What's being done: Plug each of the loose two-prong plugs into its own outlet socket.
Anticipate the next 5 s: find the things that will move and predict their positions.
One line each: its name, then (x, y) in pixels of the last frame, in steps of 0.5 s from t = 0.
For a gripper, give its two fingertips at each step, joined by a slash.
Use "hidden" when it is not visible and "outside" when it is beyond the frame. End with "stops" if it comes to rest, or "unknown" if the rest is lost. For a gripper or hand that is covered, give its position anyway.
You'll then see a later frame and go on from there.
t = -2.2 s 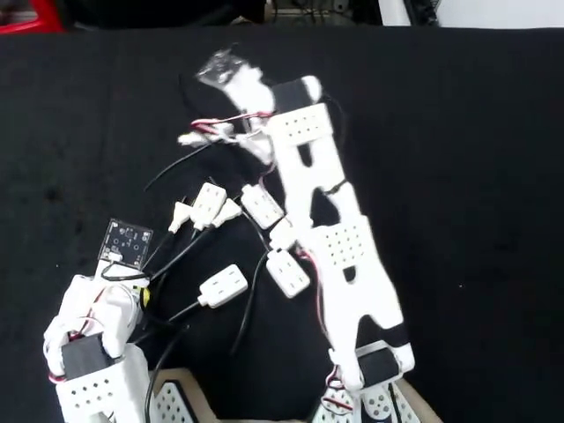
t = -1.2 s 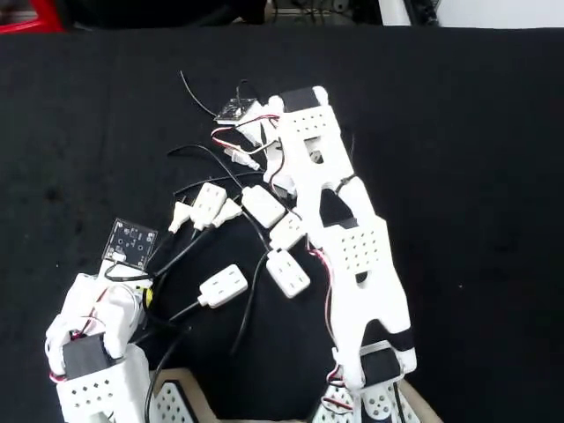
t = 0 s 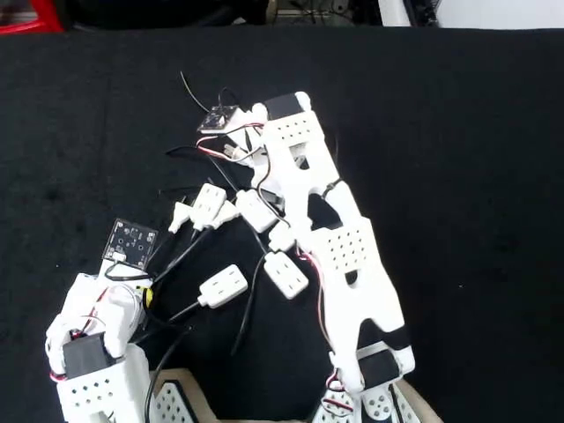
white two-prong plug with black cord: hidden hidden hidden hidden hidden (245, 206) (229, 188) (217, 183) (211, 197) (205, 198) hidden
left gripper: (149, 292)/(143, 289) (149, 292)/(143, 289) (149, 292)/(143, 289) (149, 292)/(143, 289) (154, 282)/(145, 279) (159, 262)/(141, 257) (184, 237)/(156, 230) (199, 232)/(169, 221) (202, 225)/(171, 210) (190, 208)/(155, 199) (169, 202)/(128, 203)
right gripper: (271, 204)/(281, 186) (263, 200)/(271, 187) (267, 174)/(275, 162) (273, 132)/(281, 122) (229, 145)/(238, 135) (241, 218)/(251, 205) (214, 188)/(233, 180) (203, 182)/(223, 177) (196, 195)/(216, 189) (182, 203)/(208, 201) (170, 215)/(204, 219)

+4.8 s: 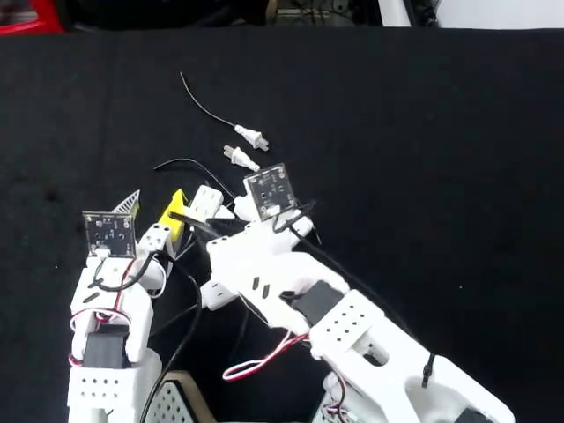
white two-prong plug with black cord: hidden hidden hidden hidden hidden hidden hidden hidden (228, 284) hidden (205, 245)
left gripper: (181, 189)/(139, 190) (144, 228)/(106, 229) (134, 247)/(99, 248) (136, 256)/(104, 255) (138, 265)/(109, 263) (139, 267)/(111, 265) (140, 268)/(112, 266) (140, 269)/(113, 266) (158, 271)/(133, 265) (190, 303)/(172, 285) (220, 308)/(202, 284)
right gripper: (169, 214)/(204, 219) (171, 216)/(204, 219) (180, 229)/(208, 227) (194, 248)/(214, 241) (208, 266)/(220, 254) (211, 273)/(223, 260) (214, 278)/(225, 264) (216, 287)/(230, 270) (288, 258)/(302, 234) (314, 246)/(328, 220) (312, 244)/(326, 219)

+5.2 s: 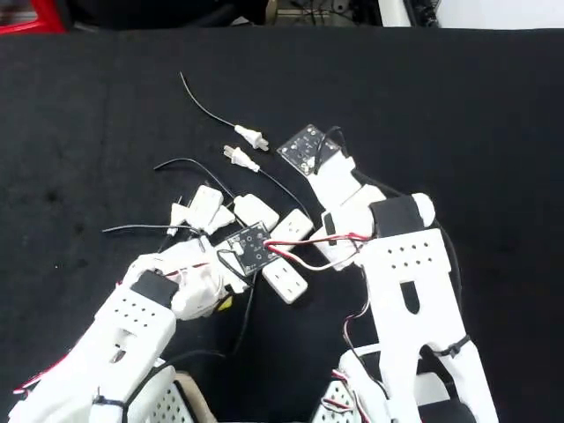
left gripper: (229, 303)/(210, 278) (219, 303)/(204, 278) (199, 279)/(186, 261) (173, 232)/(157, 214) (145, 185)/(128, 172) (157, 188)/(133, 178) (165, 194)/(130, 183) (211, 222)/(181, 210) (214, 218)/(184, 208) (216, 215)/(187, 205) (216, 218)/(191, 208)

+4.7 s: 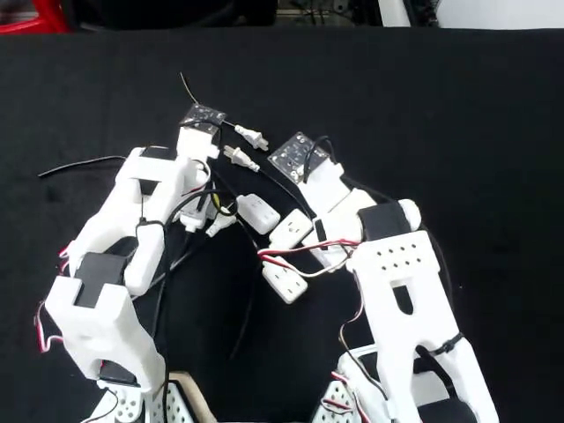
white two-prong plug with black cord: (221, 222) (221, 226) (218, 234) hidden hidden (217, 236) hidden hidden (214, 236) hidden hidden
white outlet socket with black cord: (202, 210) hidden hidden hidden hidden (147, 196) stops
left gripper: (217, 213)/(189, 204) (215, 218)/(191, 208) (203, 207)/(180, 196) (208, 233)/(186, 221) (226, 290)/(205, 274) (231, 309)/(212, 290) (226, 297)/(206, 280) (175, 293)/(152, 282) (113, 292)/(85, 288) (104, 292)/(76, 289) (109, 293)/(81, 289)
right gripper: (304, 244)/(318, 220) (304, 244)/(318, 220) (304, 244)/(318, 220) (303, 245)/(317, 221) (310, 242)/(324, 219) (319, 237)/(334, 214) (320, 237)/(335, 214) (275, 259)/(284, 231) (220, 285)/(221, 253) (211, 280)/(210, 248) (213, 266)/(211, 237)

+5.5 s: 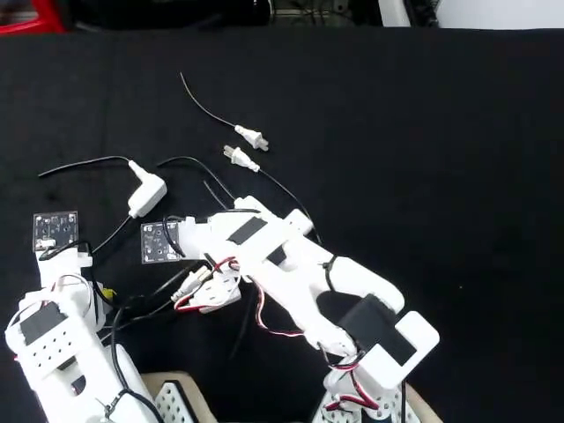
white two-prong plug with black cord: hidden hidden hidden hidden hidden (293, 158) (273, 165) (253, 171) (227, 183) (221, 192) (221, 202)
left gripper: (114, 293)/(86, 289) (118, 295)/(90, 290) (121, 293)/(93, 289) (122, 289)/(94, 285) (126, 278)/(96, 274) (137, 266)/(106, 261) (174, 249)/(140, 238) (210, 232)/(174, 214) (232, 219)/(197, 193) (217, 207)/(180, 194) (227, 217)/(188, 205)
right gripper: (215, 253)/(211, 226) (218, 245)/(215, 230) (228, 238)/(227, 223) (248, 217)/(253, 203) (269, 187)/(280, 174) (282, 164)/(298, 152) (262, 169)/(278, 157) (242, 174)/(257, 163) (218, 186)/(234, 176) (212, 193)/(226, 182) (210, 201)/(224, 192)

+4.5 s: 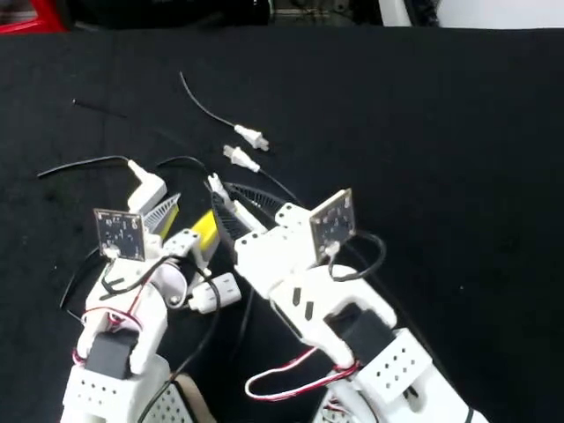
white two-prong plug with black cord: (221, 192) (221, 202) (219, 212) (212, 212) (209, 169) (209, 161) stops
left gripper: (217, 207)/(180, 194) (227, 217)/(188, 205) (232, 226)/(194, 213) (217, 222)/(184, 209) (192, 198)/(150, 199) (135, 217)/(94, 224) (98, 255)/(62, 264) (83, 285)/(52, 294) (73, 298)/(45, 307) stops
right gripper: (212, 193)/(226, 182) (210, 201)/(224, 192) (207, 211)/(221, 201) (203, 220)/(214, 208) (212, 219)/(218, 211) (217, 236)/(222, 220) (206, 278)/(206, 253) (195, 295)/(190, 270) (193, 297)/(184, 274) (192, 296)/(183, 278) (189, 288)/(182, 275)

